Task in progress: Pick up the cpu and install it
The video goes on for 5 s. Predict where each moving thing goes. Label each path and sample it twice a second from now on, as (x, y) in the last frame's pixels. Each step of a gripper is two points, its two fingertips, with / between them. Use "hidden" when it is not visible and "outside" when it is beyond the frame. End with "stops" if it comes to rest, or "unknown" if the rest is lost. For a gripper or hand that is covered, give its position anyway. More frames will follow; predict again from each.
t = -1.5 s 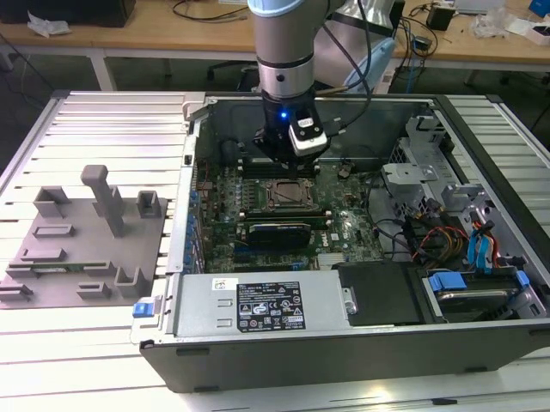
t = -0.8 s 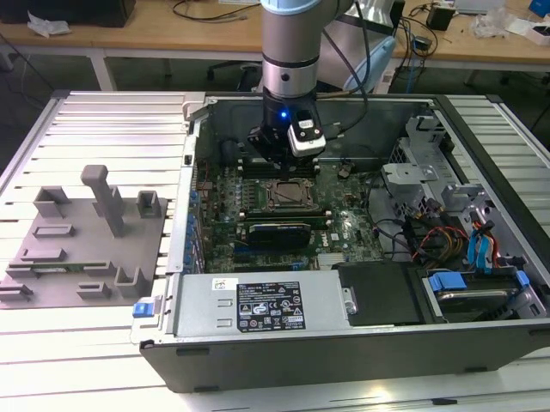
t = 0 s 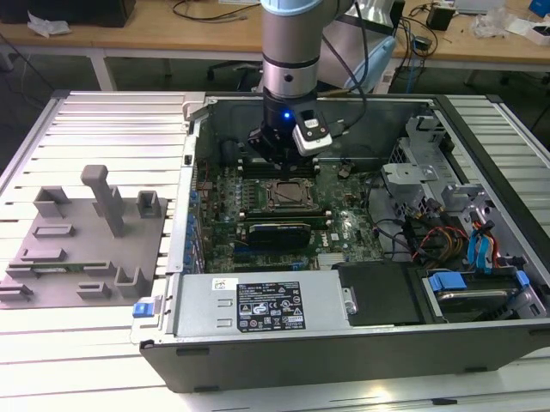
gripper: (285, 179)/(285, 179) (287, 179)/(286, 179) (287, 185)/(287, 185) (288, 190)/(288, 190) (290, 191)/(290, 191) (291, 188)/(290, 188) (291, 187)/(291, 187) (291, 187)/(291, 187) (291, 188)/(291, 188) stops

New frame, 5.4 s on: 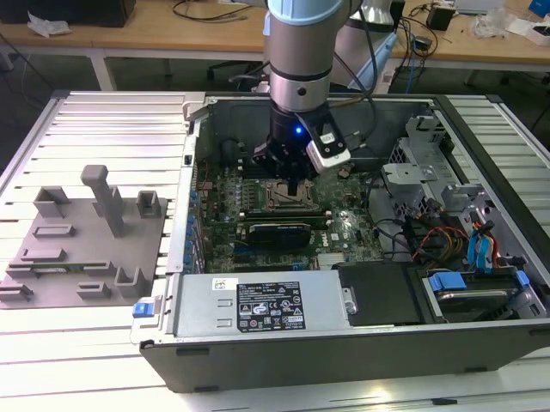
gripper: (292, 194)/(292, 194) (292, 193)/(292, 193) (293, 192)/(292, 192) (294, 197)/(293, 197) (292, 199)/(292, 199) (288, 201)/(287, 201) (287, 202)/(287, 202) (287, 203)/(287, 203) stops

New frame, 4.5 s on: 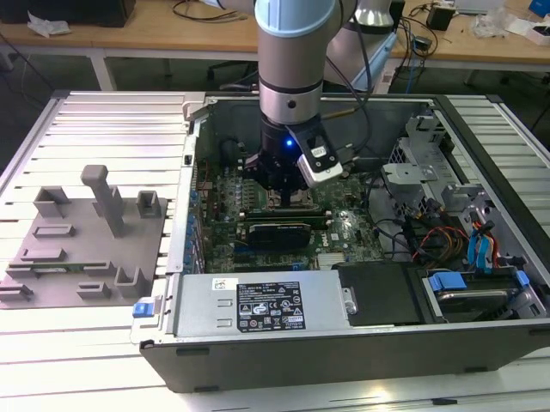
gripper: (285, 204)/(285, 204) (284, 205)/(283, 205) (279, 206)/(279, 206) (279, 206)/(279, 206) (279, 206)/(279, 206) (277, 206)/(276, 206) (275, 207)/(274, 207) stops

